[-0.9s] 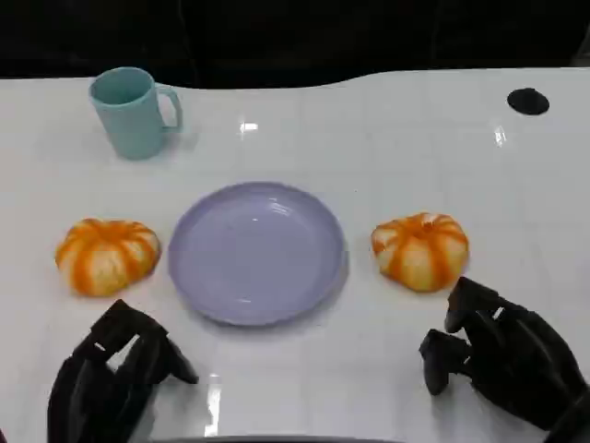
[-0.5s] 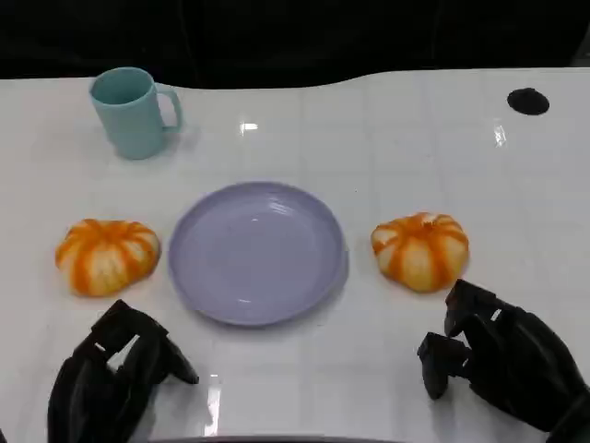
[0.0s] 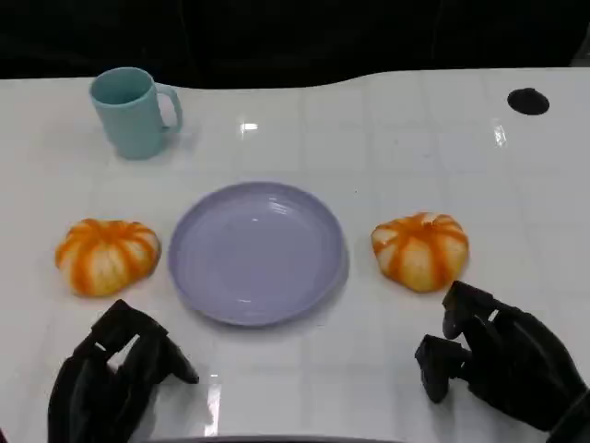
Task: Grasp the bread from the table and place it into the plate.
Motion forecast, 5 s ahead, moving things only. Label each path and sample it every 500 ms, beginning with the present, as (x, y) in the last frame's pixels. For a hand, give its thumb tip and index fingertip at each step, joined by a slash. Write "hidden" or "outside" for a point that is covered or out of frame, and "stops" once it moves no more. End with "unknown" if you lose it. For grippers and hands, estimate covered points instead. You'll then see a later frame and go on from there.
orange striped bread: (420, 251) (420, 251) (420, 251) (420, 251) (420, 251) (420, 251) (419, 250) (415, 250) (411, 257) (394, 243) (351, 207)
right robot hand: (436, 401)/(450, 337) (431, 341)/(424, 290) (454, 337)/(428, 258) (477, 333)/(432, 226) (464, 323)/(408, 227) (453, 306)/(390, 219) (442, 295)/(384, 218) (427, 296)/(375, 228) (416, 300)/(377, 246) (391, 285)/(364, 236) (343, 252)/(325, 195)

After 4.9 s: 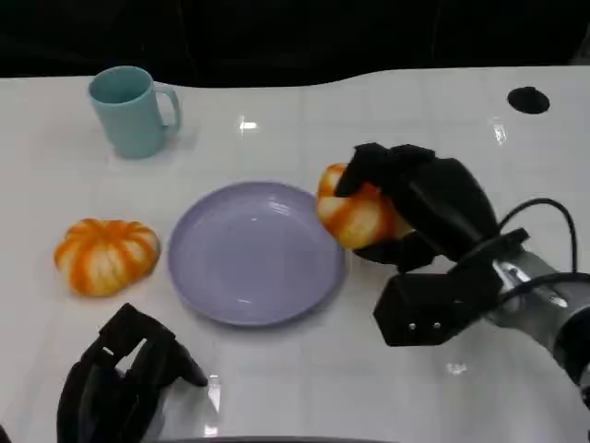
orange striped bread: (363, 206) (303, 210) (278, 217) (262, 226) (255, 239) (254, 253) (253, 267) (253, 273) stops
right robot hand: (354, 251)/(337, 194) (301, 255)/(275, 198) (280, 262)/(246, 207) (267, 269)/(226, 216) (263, 272)/(221, 214) (265, 272)/(225, 204) (267, 271)/(230, 195) (315, 280)/(274, 221) (380, 310)/(345, 267) (423, 365)/(419, 309) (446, 396)/(453, 331)

